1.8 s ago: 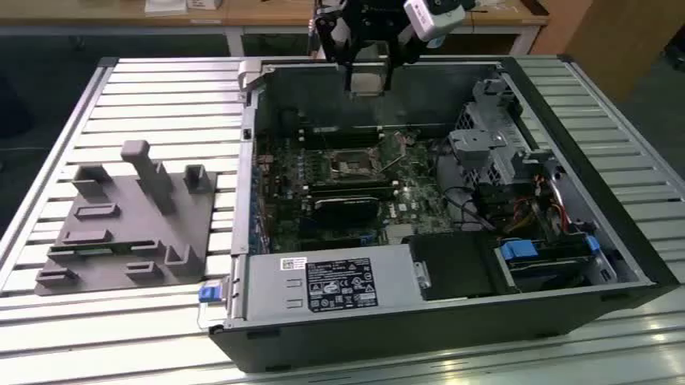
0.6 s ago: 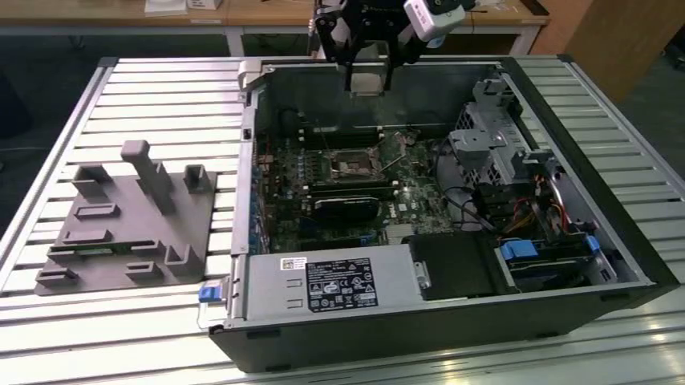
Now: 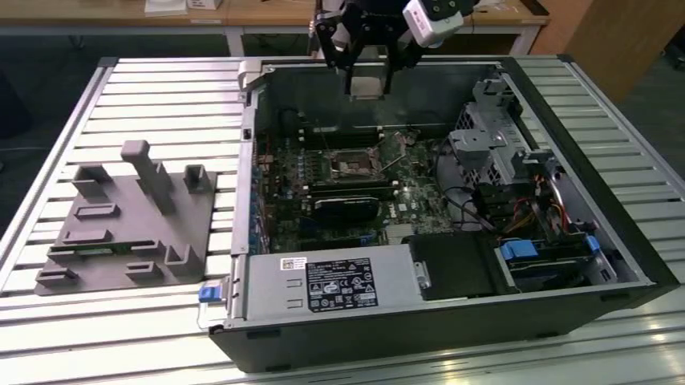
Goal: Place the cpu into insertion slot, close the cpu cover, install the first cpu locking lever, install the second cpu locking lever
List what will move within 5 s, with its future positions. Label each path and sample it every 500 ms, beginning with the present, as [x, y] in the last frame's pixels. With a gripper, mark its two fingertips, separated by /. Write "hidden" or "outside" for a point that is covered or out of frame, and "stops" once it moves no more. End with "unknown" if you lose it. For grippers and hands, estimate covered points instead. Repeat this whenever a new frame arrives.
square silver CPU: [366, 88] [365, 94] [365, 99] [365, 104] [364, 109] [362, 114] [361, 118] [360, 122] [360, 125] [359, 129] [359, 131]
gripper: [382, 100]/[351, 100] [382, 105]/[351, 105] [381, 110]/[351, 110] [381, 115]/[351, 115] [380, 119]/[350, 120] [378, 123]/[349, 124] [377, 126]/[348, 127] [375, 130]/[347, 131] [374, 134]/[347, 135] [374, 137]/[346, 138] [373, 140]/[346, 141]

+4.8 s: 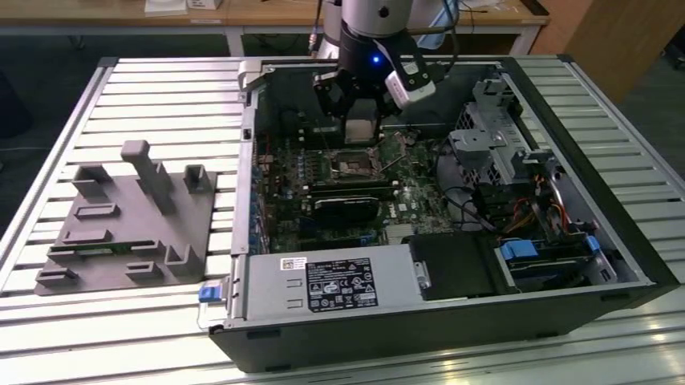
square silver CPU: [359, 130] [359, 132] [359, 134] [358, 136] [358, 138] [357, 140] stops
gripper: [373, 139]/[346, 140] [373, 141]/[346, 142] [372, 142]/[345, 143] [372, 144]/[345, 145] [371, 145]/[345, 146] [371, 148]/[345, 149] [370, 150]/[344, 151] stops

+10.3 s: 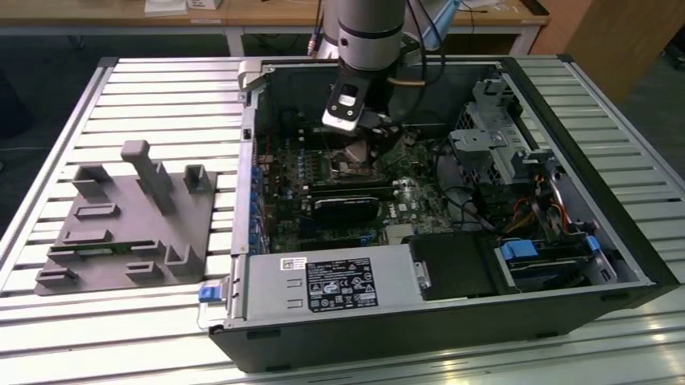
gripper: [372, 166]/[355, 151] [371, 168]/[356, 151] [370, 169]/[357, 152] [369, 170]/[359, 152] [368, 172]/[360, 153] [367, 173]/[361, 154] [366, 174]/[361, 155] [362, 175]/[358, 156] stops

